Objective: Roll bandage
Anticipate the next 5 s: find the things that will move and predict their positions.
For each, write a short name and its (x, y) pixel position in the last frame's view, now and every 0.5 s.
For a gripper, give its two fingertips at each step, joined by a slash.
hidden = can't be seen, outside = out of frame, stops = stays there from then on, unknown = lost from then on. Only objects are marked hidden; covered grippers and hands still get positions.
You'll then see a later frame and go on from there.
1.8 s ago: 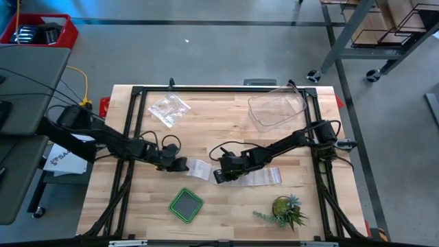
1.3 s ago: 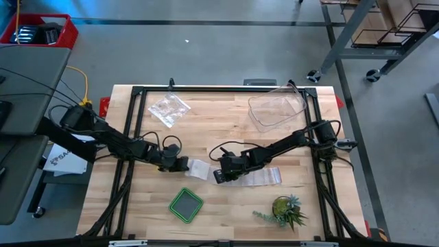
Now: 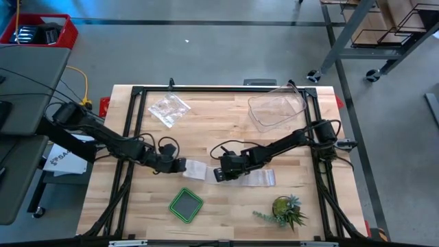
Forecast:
robot's left gripper: (186, 169)/(186, 169) (193, 171)/(193, 171) (202, 171)/(203, 172) (206, 175)/(209, 176) (184, 170)/(187, 170) (186, 163)/(189, 163) (188, 165)/(192, 166) (190, 171)/(196, 171) (197, 178)/(203, 177) (197, 179)/(203, 179) (198, 169)/(205, 169)

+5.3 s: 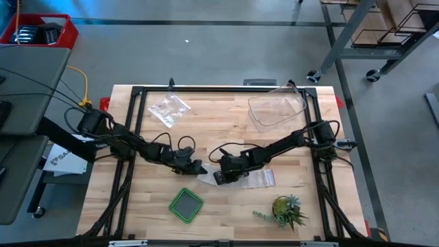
white bandage: (235, 177) (235, 177) (230, 176) (226, 174) (225, 175) (225, 175) (226, 175) (227, 176) (228, 176) stops
robot's left gripper: (199, 174)/(206, 174) (201, 174)/(201, 174) (190, 174)/(190, 174) (189, 172)/(189, 172) (188, 174)/(189, 174) (188, 174)/(188, 174) (188, 175)/(188, 175) (191, 173)/(191, 173) (192, 172)/(195, 172) (194, 174)/(198, 174) (195, 177)/(199, 177)
robot's right gripper: (223, 182)/(223, 182) (222, 181)/(222, 181) (221, 178)/(221, 178) (218, 174)/(218, 174) (225, 173)/(225, 173) (224, 177)/(224, 177) stops

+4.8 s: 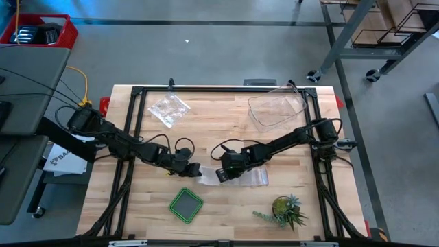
robot's left gripper: (197, 175)/(201, 175) (195, 175)/(199, 176) (198, 176)/(198, 176) (192, 172)/(192, 172) (191, 170)/(191, 170) (195, 169)/(195, 169) (200, 169)/(200, 169) (207, 170)/(209, 170) (207, 165)/(210, 166) (191, 157)/(193, 157) (193, 167)/(195, 168)
robot's right gripper: (226, 177)/(226, 177) (226, 177)/(226, 177) (225, 177)/(225, 177) (224, 176)/(224, 176) (223, 176)/(223, 176) (223, 175)/(223, 175) (222, 175)/(222, 175) (221, 175)/(221, 175) (222, 177)/(222, 177) (229, 174)/(229, 174) (254, 169)/(254, 169)

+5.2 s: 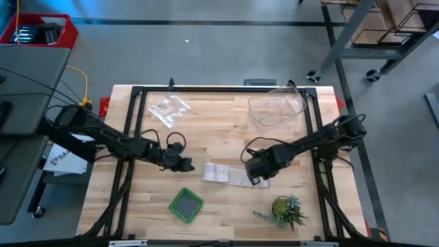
white bandage: (235, 176) (235, 176) (235, 176) (235, 176) (235, 176) (234, 176) (228, 174) (214, 174) (208, 175) stops
robot's left gripper: (192, 168)/(194, 169) (206, 171)/(207, 171) (190, 175)/(194, 176) (199, 171)/(205, 171) (203, 174)/(210, 173) (205, 173)/(210, 173) (195, 174)/(196, 174) (180, 169)/(180, 169) (181, 172)/(181, 173) (183, 175)/(183, 175) (186, 176)/(186, 176)
robot's right gripper: (266, 175)/(266, 175) (271, 182)/(271, 182) (275, 180)/(275, 180) (268, 181)/(268, 181) (268, 181)/(268, 181) (265, 181)/(265, 181) (249, 173)/(249, 173) (217, 177)/(217, 177) stops

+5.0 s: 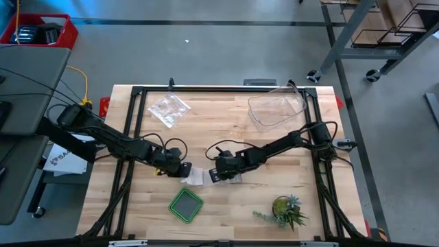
robot's left gripper: (186, 176)/(186, 176) (181, 171)/(181, 171) (179, 169)/(179, 169) (179, 171)/(180, 171) (188, 172)/(189, 172) (191, 170)/(194, 171) (202, 174)/(204, 175) (191, 168)/(193, 169) (196, 167)/(198, 168) (201, 166)/(203, 167) (175, 152)/(177, 153)

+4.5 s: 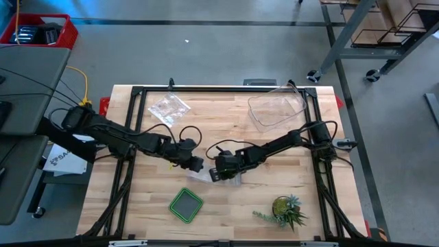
robot's left gripper: (201, 166)/(203, 167) (175, 152)/(177, 153) (174, 149)/(176, 150) (176, 149)/(179, 150) (197, 148)/(197, 150) (187, 134)/(178, 137) (180, 119)/(169, 119) (178, 130)/(165, 129) (177, 132)/(166, 133) (175, 132)/(171, 132) (195, 140)/(178, 144)
robot's right gripper: (220, 178)/(220, 178) (222, 175)/(222, 175) (225, 163)/(225, 163) (226, 160)/(226, 160) (229, 161)/(229, 161) (229, 158)/(229, 158) (227, 159)/(227, 159) (227, 161)/(227, 161) (226, 160)/(226, 160) (226, 160)/(226, 160) (229, 163)/(229, 163)

